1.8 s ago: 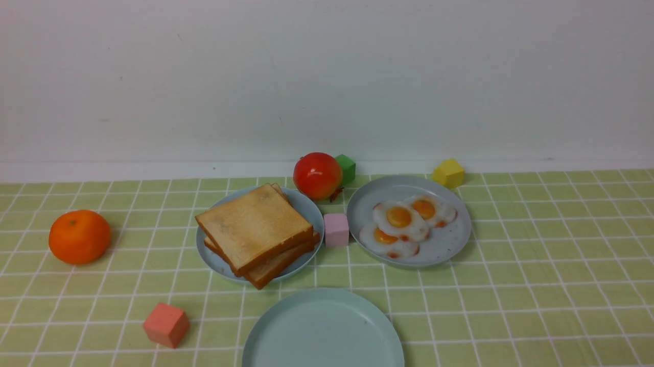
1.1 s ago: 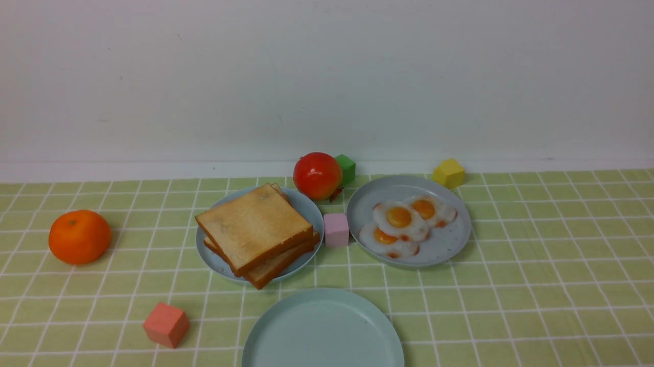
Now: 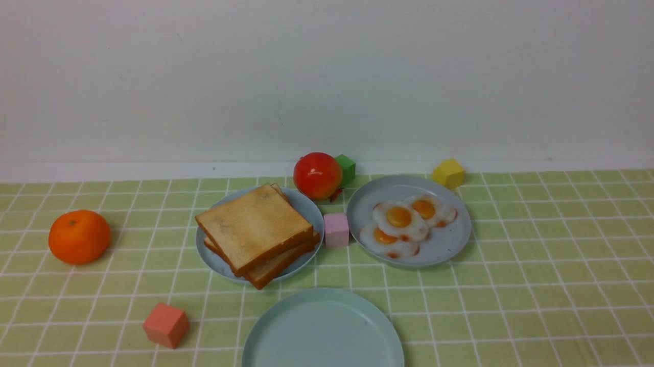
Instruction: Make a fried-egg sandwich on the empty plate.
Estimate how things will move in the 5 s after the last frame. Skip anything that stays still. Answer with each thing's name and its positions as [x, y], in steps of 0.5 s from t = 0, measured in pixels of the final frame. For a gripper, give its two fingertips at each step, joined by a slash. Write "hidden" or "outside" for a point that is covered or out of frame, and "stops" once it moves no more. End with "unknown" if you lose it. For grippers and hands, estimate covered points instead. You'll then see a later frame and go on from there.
toast slice: [254, 227] [254, 227] [254, 227] [254, 227] [254, 227] [255, 227] [259, 224] [297, 266] [313, 320] [317, 346] [317, 349]
robot's left gripper: outside outside outside [94, 199]/[112, 180] [169, 224]/[194, 202] [200, 224]/[221, 201] [208, 215]/[216, 208] [239, 202]/[241, 201] [272, 306]/[274, 305] [259, 298]/[287, 293] [240, 158]/[264, 159]
robot's right gripper: outside outside outside [585, 233]/[607, 235] [569, 251]/[592, 251] [568, 260]/[591, 260] [569, 277]/[592, 277] [570, 282]/[592, 282] [561, 278]/[580, 279] [526, 244]/[550, 255] [447, 203]/[470, 221]

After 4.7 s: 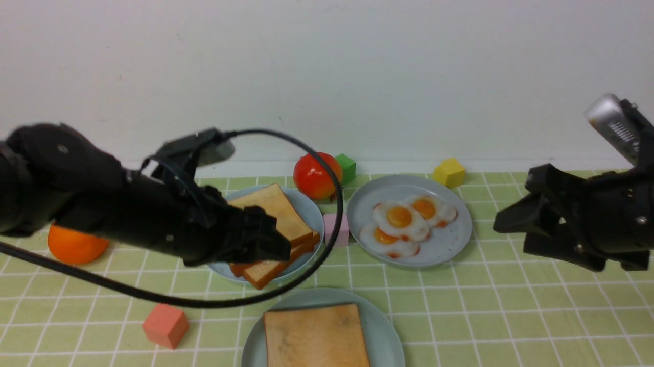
fried egg: [400, 219] [400, 219] [400, 219] [398, 218] [397, 218] [386, 238] [368, 272] [324, 334] [314, 348] stops
robot's left gripper: [256, 258]/[288, 255] [181, 153]/[191, 155] [242, 189]/[242, 189] [243, 193]/[243, 193] [239, 206]/[240, 206] [219, 202]/[221, 202] [162, 225]/[164, 225] [138, 293]/[142, 293] [188, 250]/[191, 250] [183, 233]/[185, 232] [206, 255]/[226, 241]
robot's right gripper: [496, 225]/[524, 244] [424, 202]/[446, 219] [415, 228]/[441, 244] [410, 222]/[430, 240] [419, 233]/[423, 236] [422, 212]/[426, 215] [423, 236]/[427, 237] [338, 334]/[349, 332] [375, 265]/[414, 254] [517, 253]/[535, 248] [502, 291]/[502, 291]

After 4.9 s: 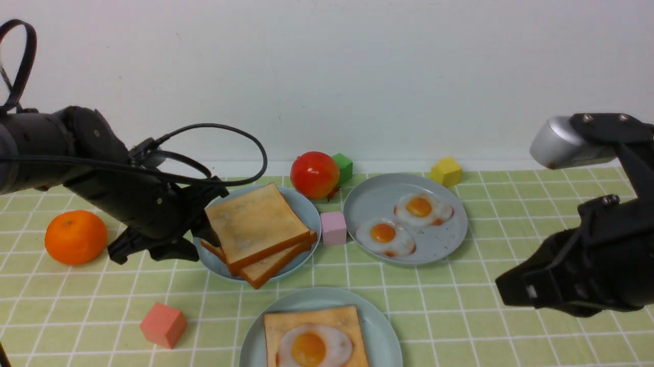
toast slice: [259, 229] [257, 227] [298, 286] [329, 332] stops
robot's left gripper: [199, 254]/[218, 241] [222, 252]/[238, 241] [260, 263]/[265, 261] [290, 360]/[296, 358] [266, 361]/[300, 354] outside outside outside [10, 350]/[10, 350] outside outside
robot's right gripper: [502, 290]/[502, 290] [506, 303]/[507, 303] [507, 306]/[509, 306] [506, 308]/[510, 306] [573, 266]/[580, 263] outside outside outside outside stops

